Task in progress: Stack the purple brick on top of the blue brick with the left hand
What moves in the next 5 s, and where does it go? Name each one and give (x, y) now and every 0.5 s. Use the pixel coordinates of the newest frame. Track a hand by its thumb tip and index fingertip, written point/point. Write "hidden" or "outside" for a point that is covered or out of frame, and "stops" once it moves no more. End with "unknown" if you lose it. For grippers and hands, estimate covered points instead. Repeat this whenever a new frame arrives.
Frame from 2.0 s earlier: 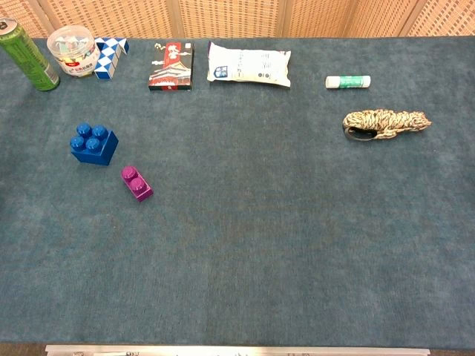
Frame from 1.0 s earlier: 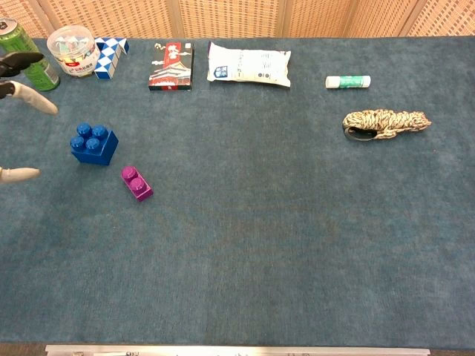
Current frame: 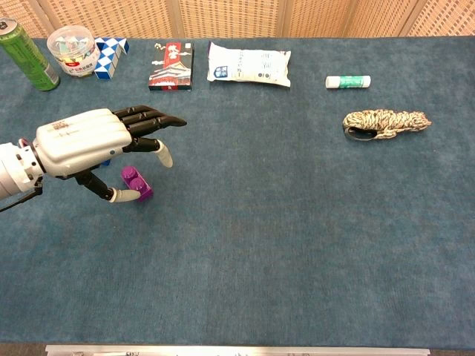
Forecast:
purple brick: (137, 184) (137, 184) (137, 184) (137, 184) (137, 184) (137, 184) (137, 184) (137, 184) (135, 186) (129, 173) (114, 154)
left robot hand: (139, 195)/(170, 165) (138, 194)/(167, 169) (138, 191)/(165, 169) (134, 195)/(159, 175) (130, 197)/(154, 178) (133, 197)/(154, 178) (132, 197)/(150, 181) (131, 196)/(147, 181) (131, 196)/(144, 182) (126, 183)/(139, 168) (113, 165)/(124, 149)

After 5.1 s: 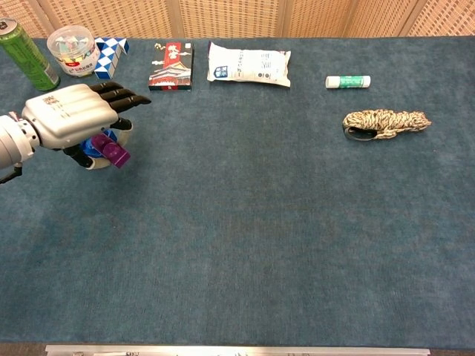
purple brick: (111, 151) (95, 141) (86, 136) (80, 136) (82, 139) (83, 141) (83, 141) (86, 140) (91, 138) stops
left robot hand: (110, 162)/(120, 145) (95, 153)/(104, 134) (88, 147)/(95, 128) (82, 147)/(89, 128) (84, 149)/(89, 131) (85, 151)/(89, 133) (85, 152)/(90, 134) (83, 151)/(92, 131) (80, 149)/(95, 126) (76, 146)/(94, 121) (75, 143)/(95, 107)

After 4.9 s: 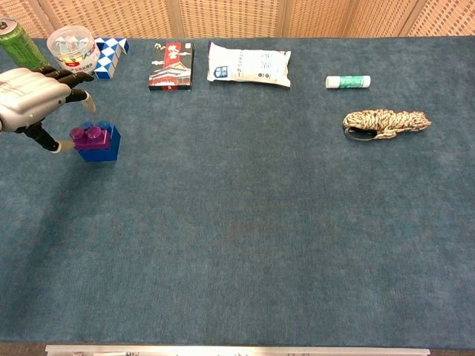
left robot hand: (73, 145)/(94, 111) (81, 134)/(103, 92) (110, 144)/(116, 77) (117, 138)/(114, 72) (106, 111)/(116, 84) (96, 99)/(114, 86) (124, 126)/(120, 76) (123, 130)/(116, 91) (130, 127)/(121, 78) (136, 133)/(123, 74) (140, 140)/(127, 81)

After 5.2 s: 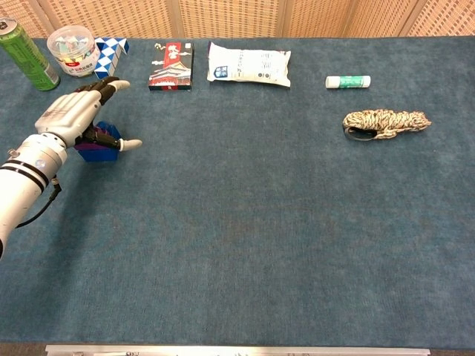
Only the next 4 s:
left robot hand: (141, 143)/(129, 84) (142, 152)/(133, 93) (145, 155)/(137, 96) (145, 157)/(137, 99) (146, 157)/(139, 100) (139, 152)/(131, 90) (95, 144)/(88, 67) (19, 154)/(13, 55) outside

